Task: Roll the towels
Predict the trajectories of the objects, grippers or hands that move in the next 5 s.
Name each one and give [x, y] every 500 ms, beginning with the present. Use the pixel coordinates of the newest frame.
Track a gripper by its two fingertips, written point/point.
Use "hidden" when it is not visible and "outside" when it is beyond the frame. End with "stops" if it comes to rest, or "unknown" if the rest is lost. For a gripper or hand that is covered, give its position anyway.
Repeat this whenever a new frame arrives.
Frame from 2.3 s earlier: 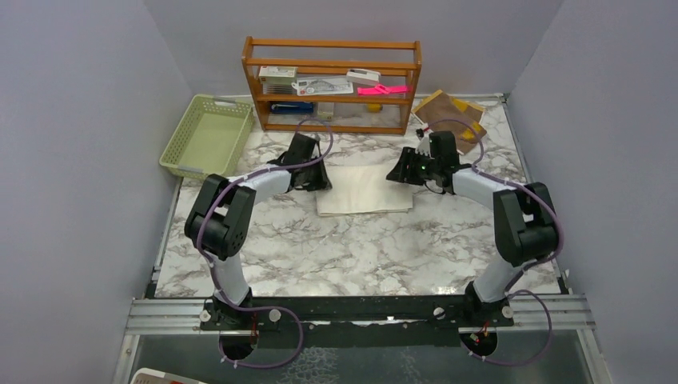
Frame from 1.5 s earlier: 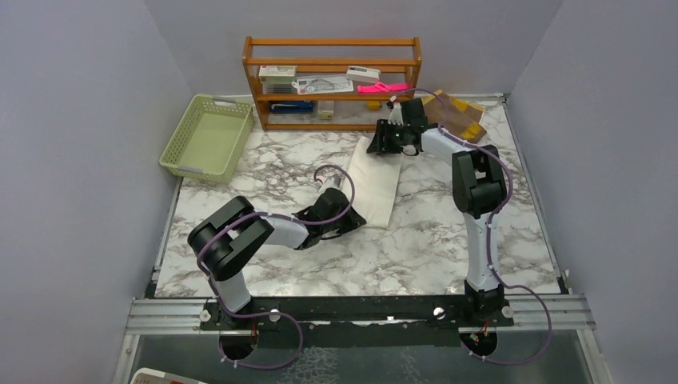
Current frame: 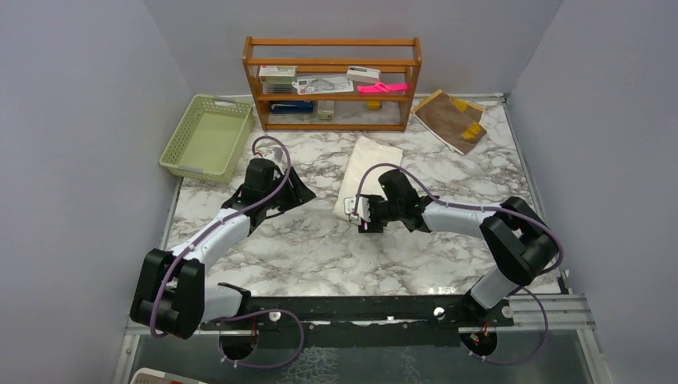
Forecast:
white towel: [370, 180] [370, 180] [365, 194] [362, 203] [362, 205] [363, 205] [369, 202] [374, 199] [378, 197] stops
robot's left gripper: [304, 199]/[315, 195] [302, 201]/[313, 196] [290, 188]/[301, 185] [301, 194]/[309, 192] [332, 215]/[333, 215] [343, 223]/[344, 223] [345, 228]/[345, 228] [352, 218]/[352, 218] stops
robot's right gripper: [359, 226]/[357, 209] [359, 223]/[358, 215] [353, 227]/[354, 226] [346, 240]/[347, 239] [351, 237]/[351, 237] [356, 234]/[356, 235] [356, 231]/[356, 232] [359, 217]/[367, 218] [359, 220]/[369, 209] [362, 232]/[373, 222] [369, 238]/[370, 237]

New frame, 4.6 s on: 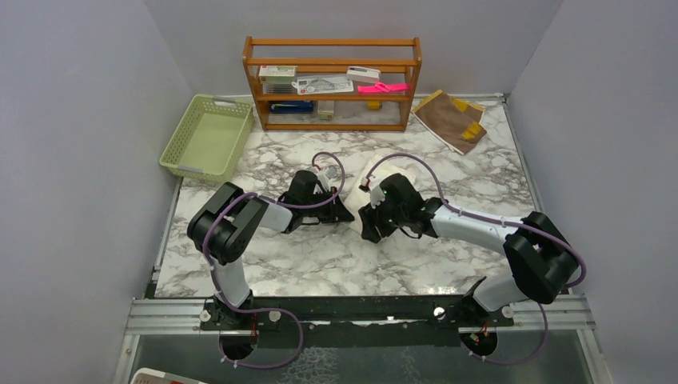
white towel: [380, 197] [380, 198] [377, 203] [379, 202] [381, 200] [382, 199] [382, 199] [383, 198] [383, 195] [359, 223] [344, 234]
robot's left gripper: [353, 218]/[353, 218] [352, 218]/[352, 218] [345, 222]/[346, 221] [349, 222]/[350, 222] [349, 222]/[350, 222] [349, 222]/[350, 222] [350, 222]/[351, 222] [350, 222]/[351, 222] [349, 222]/[350, 222] [313, 185]/[323, 183] [299, 186]/[310, 186]
robot's right gripper: [362, 236]/[373, 226] [368, 239]/[370, 238] [372, 245]/[373, 246] [365, 234]/[379, 231] [353, 249]/[365, 238] [357, 244]/[369, 232] [354, 240]/[364, 228] [354, 237]/[364, 226] [361, 227]/[363, 226] [346, 245]/[347, 244] [330, 251]/[331, 251]

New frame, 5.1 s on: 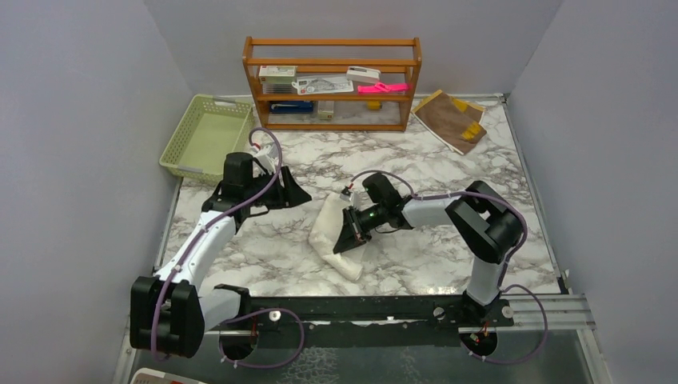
robot's left gripper: [301, 197]/[311, 196] [315, 222]/[324, 221] [322, 230]/[330, 228] [319, 226]/[327, 223] [313, 234]/[321, 230] [309, 237]/[317, 233] [308, 239]/[317, 234] [305, 238]/[314, 233] [296, 241]/[306, 234] [297, 237]/[308, 231] [302, 244]/[309, 240]
robot's right gripper: [334, 252]/[335, 252] [330, 249]/[331, 249] [326, 242]/[327, 243] [325, 242]/[328, 244] [326, 234]/[336, 233] [323, 252]/[331, 238] [327, 256]/[336, 242] [326, 265]/[333, 251] [326, 266]/[329, 259] [327, 267]/[328, 262] [329, 270]/[330, 264]

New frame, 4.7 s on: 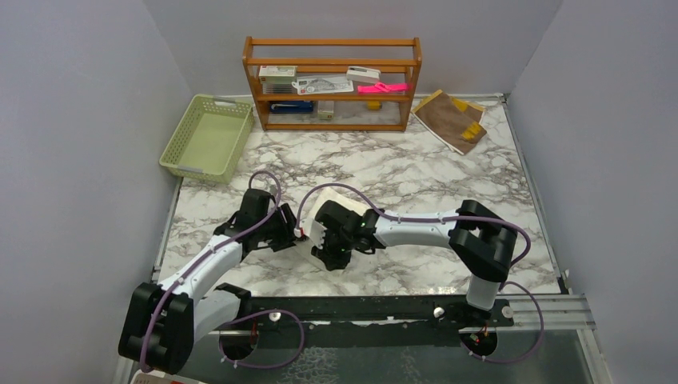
white towel: [336, 226] [336, 227] [336, 226] [336, 224] [338, 210] [339, 192] stops
robot's left gripper: [299, 242]/[310, 235] [305, 245]/[305, 245] [309, 251]/[310, 251] [312, 246]/[312, 245] [309, 241]/[315, 234] [310, 207]/[328, 198] [324, 197]/[333, 195] [318, 221]/[326, 219] [316, 227]/[323, 225] stops
robot's right gripper: [328, 269]/[329, 264] [330, 270]/[331, 264] [337, 249]/[342, 228] [329, 220]/[332, 215] [341, 196]/[343, 194] [341, 161]/[344, 159] [344, 154]/[347, 151] [351, 220]/[352, 219] [344, 228]/[346, 227] [326, 214]/[328, 213] [337, 234]/[339, 233]

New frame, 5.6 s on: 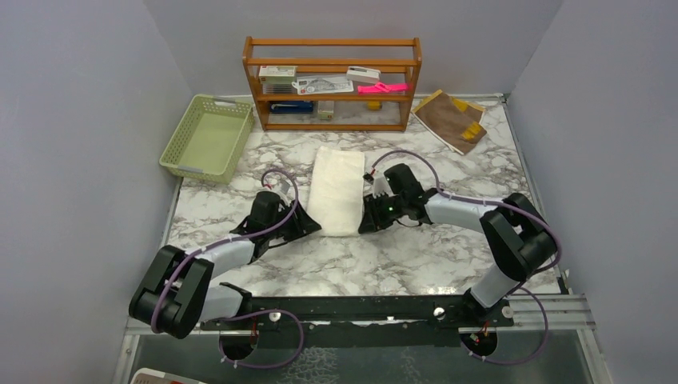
robot's left gripper: [312, 229]/[321, 226] [300, 207]/[314, 201] [287, 209]/[305, 201] [286, 212]/[304, 204] [286, 213]/[304, 205] [286, 214]/[304, 206] [288, 210]/[306, 203] [298, 209]/[313, 203] [316, 217]/[329, 213] [322, 226]/[335, 220] [322, 225]/[334, 219]
robot's right gripper: [359, 230]/[363, 228] [341, 222]/[351, 205] [341, 241]/[345, 219] [333, 241]/[334, 226] [333, 241]/[333, 232] [332, 236]/[332, 234] [341, 229]/[342, 228] [338, 234]/[338, 234] [340, 228]/[341, 228] stops

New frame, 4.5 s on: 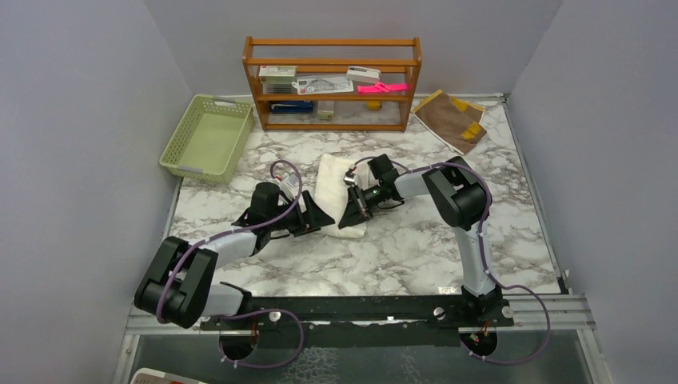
robot's right gripper: [340, 227]/[340, 228] [341, 225]/[343, 227] [349, 201]/[352, 198] [341, 235]/[341, 234] [348, 235]/[348, 234] [356, 229]/[356, 229] [346, 229]/[350, 223] [340, 246]/[342, 235] [341, 241]/[342, 232] [339, 236]/[341, 226] [335, 222]/[335, 220]

